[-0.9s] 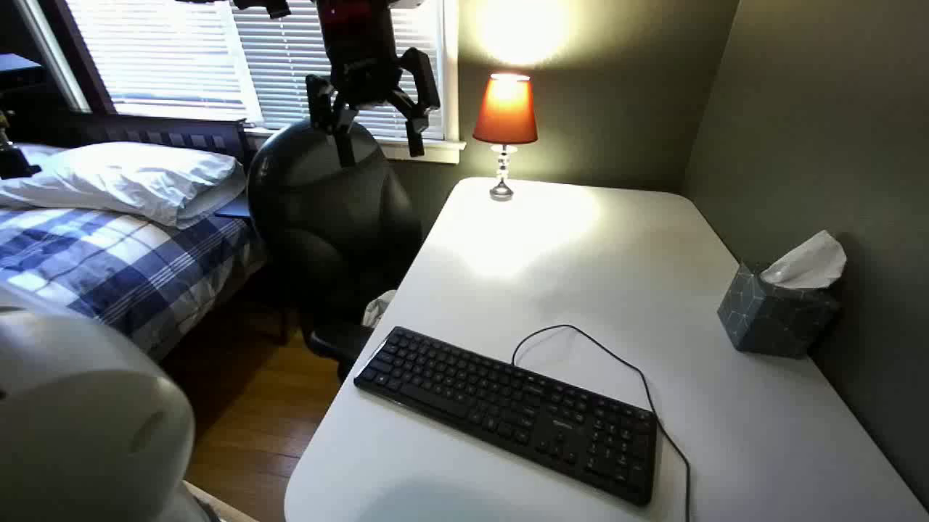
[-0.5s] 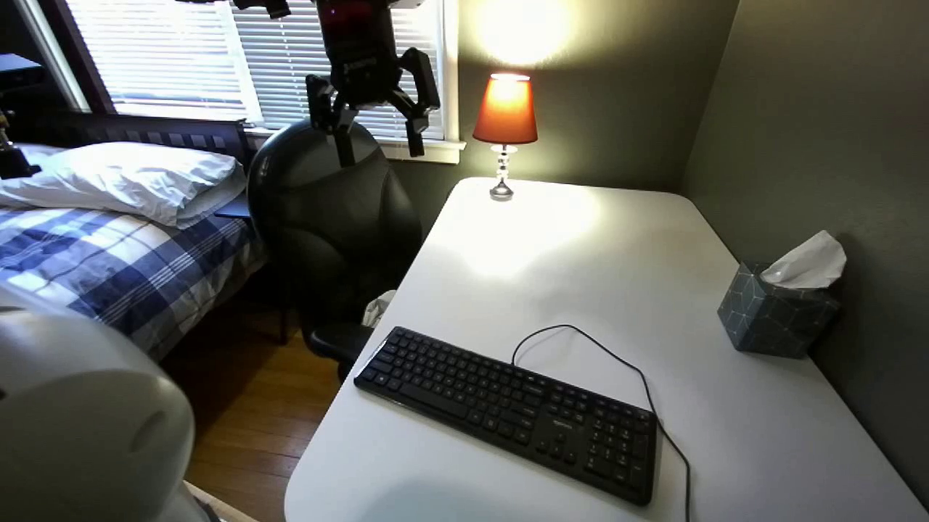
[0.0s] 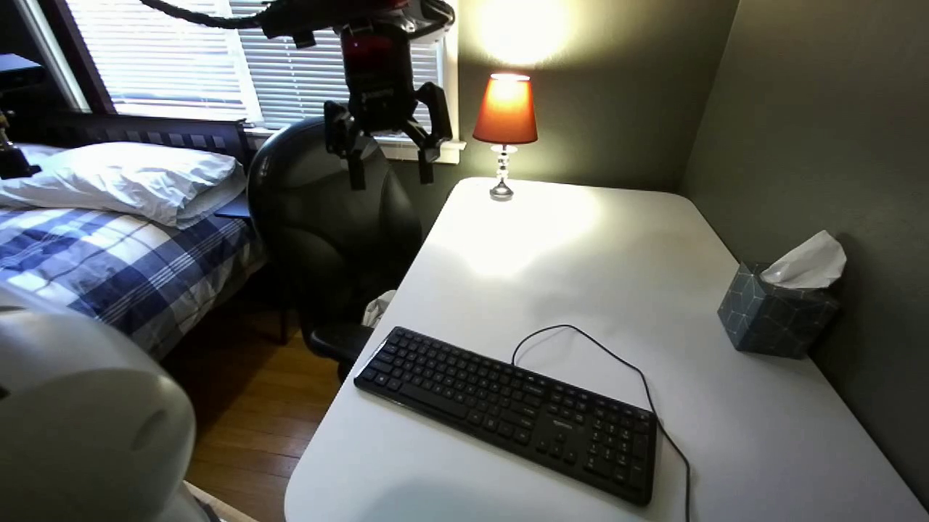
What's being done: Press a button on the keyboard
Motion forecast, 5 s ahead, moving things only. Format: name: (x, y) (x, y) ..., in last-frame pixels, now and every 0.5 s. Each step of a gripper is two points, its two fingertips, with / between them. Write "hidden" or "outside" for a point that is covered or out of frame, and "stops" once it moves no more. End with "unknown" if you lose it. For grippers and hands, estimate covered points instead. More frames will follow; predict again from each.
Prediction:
gripper: (430, 185)/(366, 191) (428, 256)/(366, 255) (433, 300)/(374, 296) (437, 313)/(380, 308) (438, 316)/(381, 311) (439, 329)/(383, 325) (426, 351)/(399, 348) (420, 360)/(420, 360) (427, 363)/(426, 363) (425, 368)/(424, 367) (425, 371)/(425, 371)

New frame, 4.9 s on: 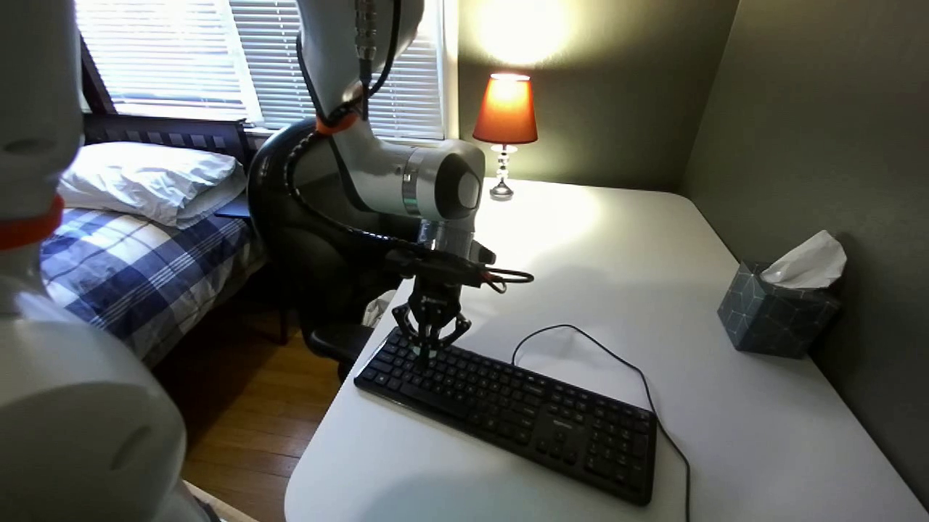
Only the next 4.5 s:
gripper: (424, 371)/(424, 371) (428, 371)/(427, 371) (429, 373)/(429, 373) (430, 374)/(429, 374) (430, 375)/(429, 374) (431, 373)/(430, 373) (431, 373)/(430, 373) (431, 371)/(430, 371) (440, 368)/(422, 363) (457, 359)/(410, 348)

